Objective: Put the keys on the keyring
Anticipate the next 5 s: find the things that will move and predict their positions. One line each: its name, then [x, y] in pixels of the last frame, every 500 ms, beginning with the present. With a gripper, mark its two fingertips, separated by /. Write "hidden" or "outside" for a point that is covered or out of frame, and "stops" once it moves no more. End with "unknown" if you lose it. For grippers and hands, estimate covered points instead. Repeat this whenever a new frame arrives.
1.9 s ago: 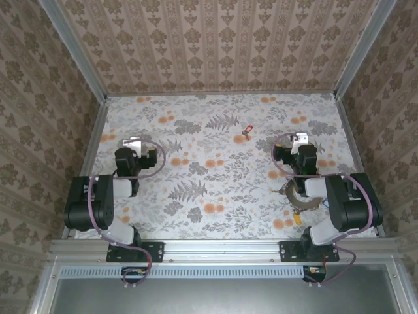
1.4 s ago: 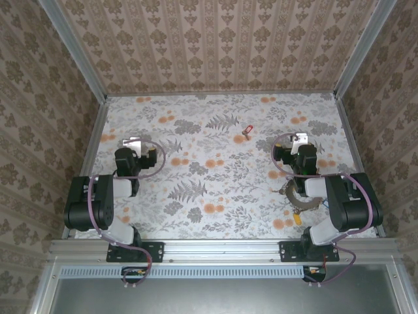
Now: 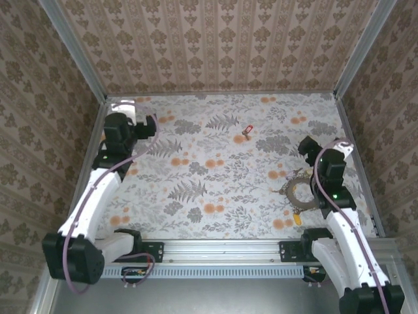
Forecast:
large metal keyring with tagged keys: [303, 194] [290, 190] [276, 186] [265, 183] [265, 183] [266, 183] [270, 183] [274, 185] [270, 187] [266, 188] [263, 190]
robot's left gripper: [124, 116]/[150, 116] [153, 167]/[177, 167] [153, 167]/[177, 167] [151, 169]/[174, 167] [150, 169]/[173, 167] [147, 171]/[170, 168] [147, 172]/[169, 168] [147, 172]/[169, 168] [155, 166]/[176, 164] [159, 162]/[181, 165] [160, 164]/[182, 167]
robot's right gripper: [310, 139]/[331, 153] [284, 179]/[302, 195] [253, 180]/[272, 190] [235, 163]/[252, 171] [245, 181]/[252, 184] [243, 178]/[248, 180] [252, 181]/[254, 182] [260, 181]/[260, 181] [248, 186]/[252, 189] [253, 177]/[262, 180] [246, 177]/[249, 168]

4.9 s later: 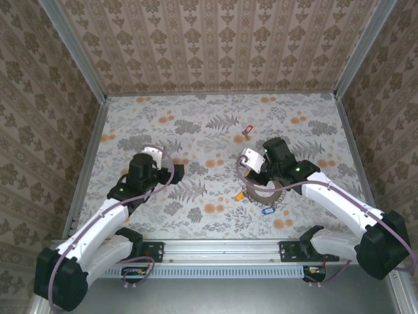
large metal keyring with tagged keys: [263, 190] [263, 190] [263, 190] [263, 190] [263, 190] [263, 190] [263, 190] [266, 190] [261, 190] [243, 188] [214, 186]
robot's left gripper: [158, 162]/[180, 166] [161, 165]/[182, 168] [162, 167]/[183, 170] [162, 167]/[183, 170] [162, 167]/[183, 170] [162, 167]/[184, 170] [162, 167]/[184, 170] [162, 167]/[184, 171] [164, 165]/[186, 169] [184, 159]/[199, 172] [198, 168]/[203, 179]
robot's right gripper: [247, 173]/[251, 165] [240, 184]/[241, 177] [241, 188]/[245, 182] [240, 186]/[243, 182] [243, 182]/[246, 178] [243, 182]/[246, 178] [244, 181]/[246, 178] [249, 181]/[250, 179] [252, 177]/[252, 177] [233, 170]/[233, 169] [218, 171]/[218, 170]

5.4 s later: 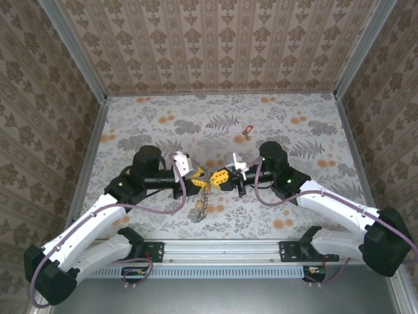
large metal keyring with tagged keys: [204, 197] [213, 198] [209, 197] [210, 196] stops

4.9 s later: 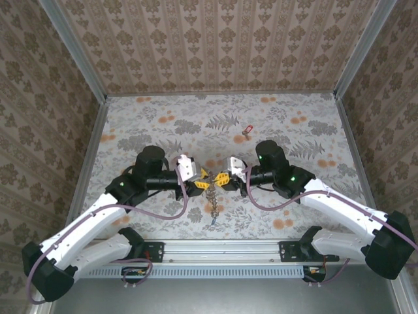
large metal keyring with tagged keys: [212, 196] [215, 195] [214, 197] [216, 197] [218, 198] [218, 198] [218, 198] [217, 199] [217, 204] [220, 199] [220, 197]
robot's left gripper: [208, 177]/[209, 186] [212, 184]/[212, 184] [213, 185]/[213, 186] [215, 184]/[215, 184] [215, 180]/[216, 186] [215, 182]/[216, 188] [216, 182]/[217, 185] [217, 185]/[217, 186] [216, 187]/[216, 188] [219, 184]/[219, 185] [220, 182]/[220, 183]
robot's right gripper: [215, 182]/[215, 182] [214, 183]/[214, 182] [217, 186]/[217, 180] [216, 184]/[216, 183] [220, 184]/[220, 184] [221, 184]/[221, 184] [220, 185]/[220, 185] [220, 186]/[220, 186] [224, 186]/[224, 181] stops

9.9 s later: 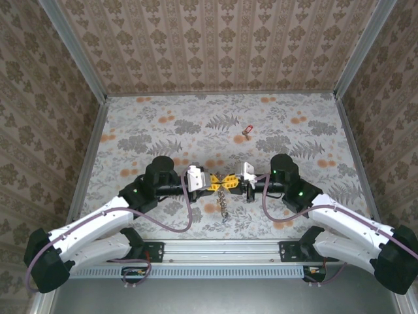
large metal keyring with tagged keys: [222, 197] [219, 197] [216, 197] [212, 196] [208, 195] [205, 195] [202, 194] [200, 195] [191, 200] [189, 202] [194, 201]
key with red tag: [247, 132] [247, 132] [247, 132] [247, 132] [247, 132] [247, 132] [246, 133] [239, 156] hidden [206, 201] [212, 198]
robot's left gripper: [219, 183]/[220, 186] [219, 184]/[219, 185] [210, 185]/[210, 186] [203, 185]/[204, 185] [202, 184]/[202, 185] [201, 184]/[201, 184] [200, 183]/[200, 183] [196, 184]/[197, 185] [187, 186]/[187, 187] [184, 189]/[185, 189] [187, 190]/[188, 190]
robot's right gripper: [221, 184]/[221, 184] [222, 188]/[222, 182] [234, 158]/[244, 148] [250, 136]/[260, 136] [245, 133]/[254, 133] [245, 130]/[251, 130] [247, 131]/[248, 131] [239, 150]/[239, 150] [221, 182]/[221, 182] [205, 197]/[205, 197] [216, 194]/[216, 194]

